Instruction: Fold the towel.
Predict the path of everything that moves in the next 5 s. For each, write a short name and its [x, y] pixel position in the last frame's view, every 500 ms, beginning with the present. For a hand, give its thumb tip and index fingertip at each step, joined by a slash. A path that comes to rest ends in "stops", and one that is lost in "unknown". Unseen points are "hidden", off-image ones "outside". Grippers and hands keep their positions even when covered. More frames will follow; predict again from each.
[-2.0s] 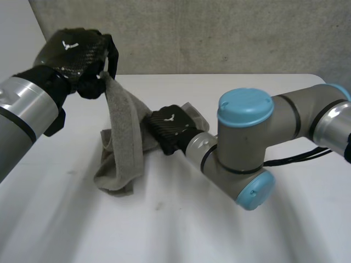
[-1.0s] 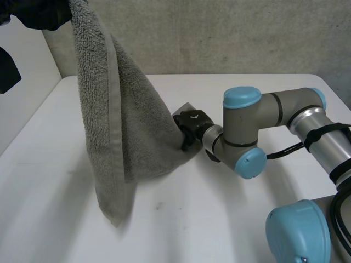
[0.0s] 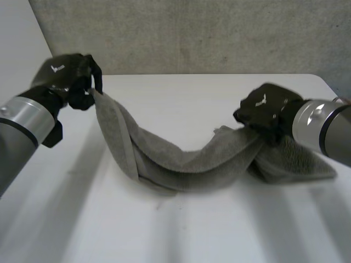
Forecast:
gray towel: [197, 153] [193, 119] [178, 125] [184, 175] [185, 193] [186, 191] [182, 166] [151, 63] [168, 99] [173, 135] [168, 141]
left hand: [92, 100]/[99, 91] [94, 66]/[101, 59] [85, 72]/[90, 64] [90, 100]/[96, 93] [89, 100]/[95, 92] [90, 100]/[96, 93] [86, 86]/[92, 79] [72, 22]/[78, 13] [101, 102]/[110, 95] [111, 155]/[132, 119] [106, 166]/[123, 112]
right hand: [260, 135]/[241, 122] [244, 74]/[233, 56] [222, 146]/[210, 136] [225, 207]/[203, 186] [243, 183]/[212, 144] [250, 172]/[229, 145] [249, 140]/[239, 128] [250, 68]/[241, 55] [251, 126]/[238, 113] [253, 167]/[239, 153] [254, 171]/[240, 158]

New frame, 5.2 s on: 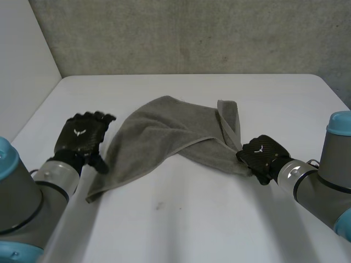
gray towel: [168, 141] [168, 141] [171, 134] [175, 123] [185, 127] [177, 73] [176, 104] [179, 124] [179, 125] [179, 124] [180, 129]
left hand: [105, 170]/[115, 118] [104, 201]/[114, 156] [88, 168]/[97, 140] [63, 122]/[70, 107] [41, 88]/[51, 73] [54, 23]/[63, 16] [76, 94]/[81, 87] [80, 131]/[85, 123] [75, 129]/[81, 121] [72, 127]/[79, 118] [68, 132]/[76, 123]
right hand: [253, 172]/[240, 159] [254, 172]/[240, 159] [268, 152]/[255, 138] [291, 117]/[278, 102] [336, 99]/[322, 87] [301, 29]/[290, 20] [269, 108]/[256, 98] [284, 151]/[257, 116] [277, 156]/[261, 118] [272, 155]/[263, 130] [279, 152]/[269, 133]

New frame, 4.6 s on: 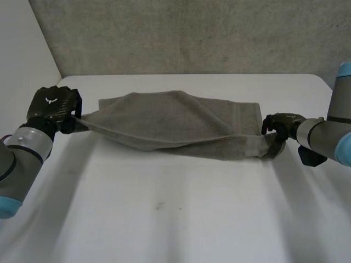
gray towel: [179, 124] [180, 131] [182, 137] [190, 151] [189, 147] [190, 137] [191, 137] [191, 138] [195, 138] [214, 140] [222, 144]
left hand: [71, 127]/[78, 118] [68, 133]/[75, 124] [64, 139]/[72, 130] [60, 167]/[70, 159] [81, 133]/[88, 124] [94, 118]/[100, 111] [98, 110]/[107, 73] [95, 134]/[108, 87] [95, 153]/[109, 107] [95, 164]/[109, 117] [91, 164]/[105, 116]
right hand: [271, 154]/[264, 133] [281, 151]/[271, 133] [291, 149]/[278, 134] [319, 155]/[301, 140] [301, 133]/[286, 117] [282, 120]/[272, 108] [295, 97]/[282, 64] [301, 139]/[282, 99] [309, 142]/[295, 115] [329, 126]/[320, 108] [280, 131]/[269, 115]

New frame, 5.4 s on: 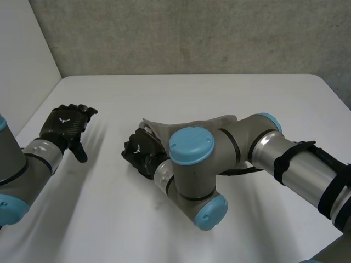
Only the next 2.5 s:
gray towel: [189, 147] [189, 147] [190, 147] [200, 148] [215, 152] [194, 154]
left hand: [83, 160]/[97, 111] [103, 152]/[118, 101] [112, 158]/[129, 106] [112, 161]/[129, 108] [118, 146]/[131, 91] [133, 119]/[140, 58]
right hand: [139, 168]/[126, 157] [237, 146]/[215, 116] [247, 167]/[235, 149] [255, 164]/[245, 146] [247, 161]/[235, 139] [176, 178]/[162, 148]

